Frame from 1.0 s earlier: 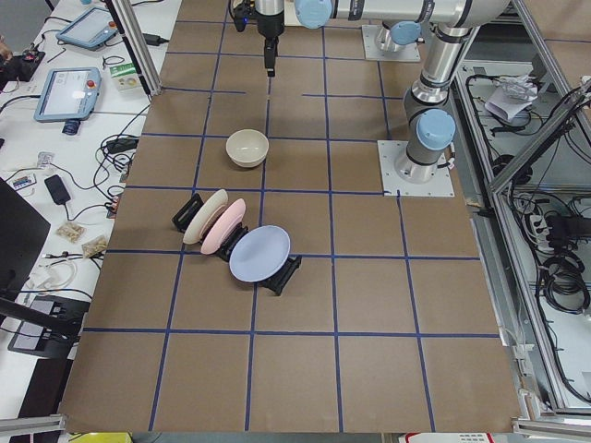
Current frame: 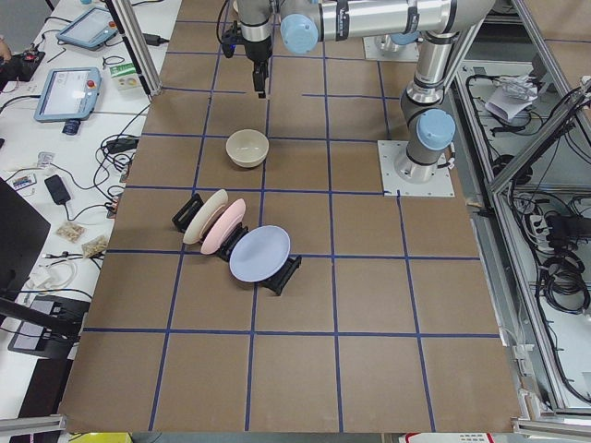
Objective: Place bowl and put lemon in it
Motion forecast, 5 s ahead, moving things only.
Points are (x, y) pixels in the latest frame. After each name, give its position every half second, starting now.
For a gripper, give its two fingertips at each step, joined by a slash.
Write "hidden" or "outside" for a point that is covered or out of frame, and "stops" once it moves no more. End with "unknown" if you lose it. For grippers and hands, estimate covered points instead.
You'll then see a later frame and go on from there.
cream bowl: (248, 148) (248, 148) (248, 148) (247, 144) (246, 136) (247, 125) (253, 108) (260, 91) (263, 85) stops
right gripper: (261, 98)/(261, 93) (252, 128)/(252, 121) (243, 158)/(244, 149) (238, 168)/(239, 160) (238, 158)/(239, 152) (240, 145)/(241, 141) (249, 125)/(249, 122) (258, 106)/(258, 102) (262, 100)/(262, 96) (263, 95)/(263, 91) (262, 89)/(262, 84)

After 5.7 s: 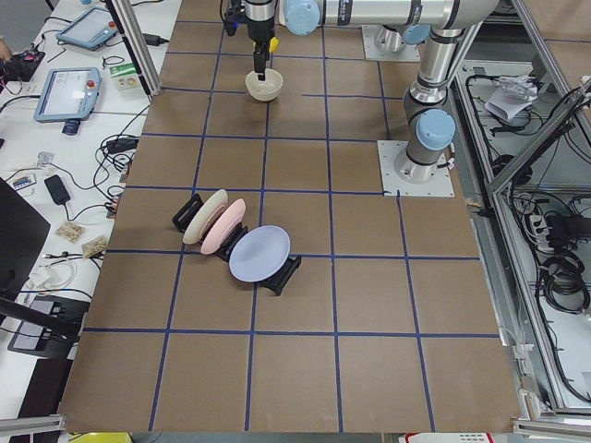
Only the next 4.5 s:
yellow lemon: (268, 44) (263, 66) (262, 77) (264, 83) stops
left gripper: (262, 48)/(270, 42) (257, 69)/(266, 63) (256, 81)/(266, 74) (258, 86)/(267, 79) outside outside outside outside outside outside

